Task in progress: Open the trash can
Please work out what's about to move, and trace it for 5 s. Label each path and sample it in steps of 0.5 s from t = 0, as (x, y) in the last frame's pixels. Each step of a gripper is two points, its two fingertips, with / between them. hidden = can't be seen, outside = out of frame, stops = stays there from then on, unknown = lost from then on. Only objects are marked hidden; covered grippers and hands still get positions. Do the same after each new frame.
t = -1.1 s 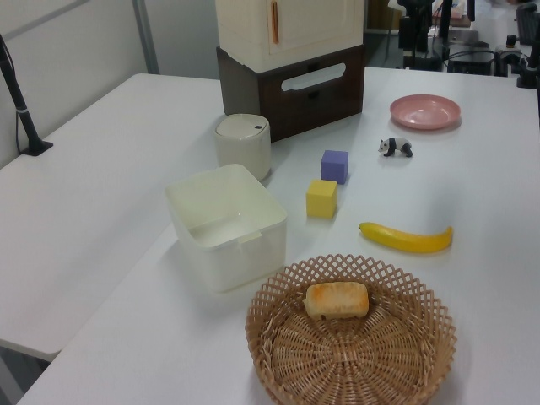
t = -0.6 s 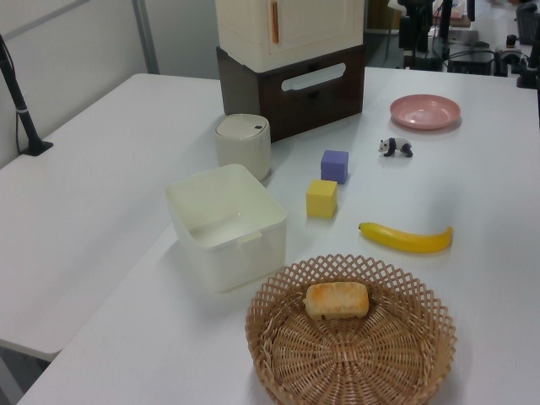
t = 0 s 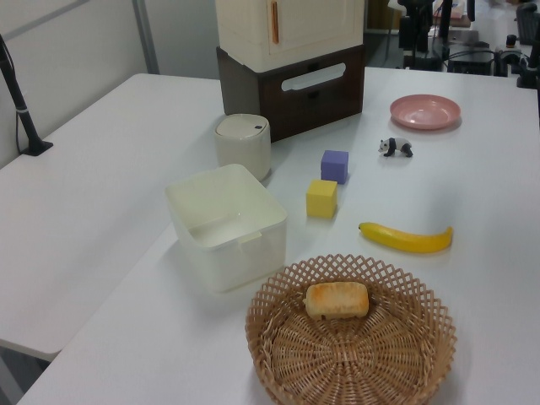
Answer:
gripper: (422, 52)/(410, 67) (422, 52)/(410, 67) (422, 52)/(410, 67) (422, 52)/(410, 67) (422, 52)/(410, 66) (423, 52)/(410, 66) (421, 54)/(410, 68) (415, 63)/(411, 68) (402, 67)/(402, 67) (352, 68)/(352, 68) (300, 73)/(300, 73)

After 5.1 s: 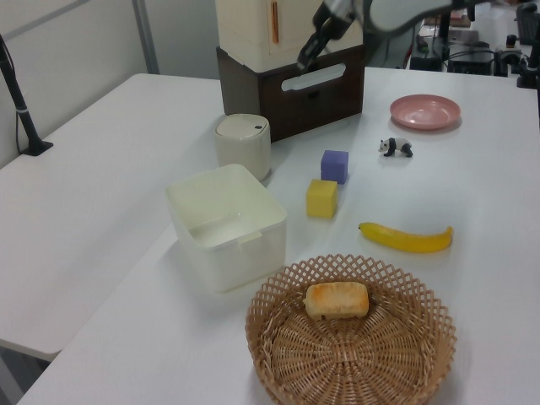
gripper: (294, 75)/(294, 75) (269, 96)/(268, 96) (255, 111)/(255, 111) (249, 122)/(248, 123) (250, 126)/(250, 126) (251, 124)/(251, 125) (246, 94)/(246, 94) (274, 90)/(274, 90) (329, 103)/(329, 103) (374, 83)/(374, 84) (391, 68)/(381, 82)

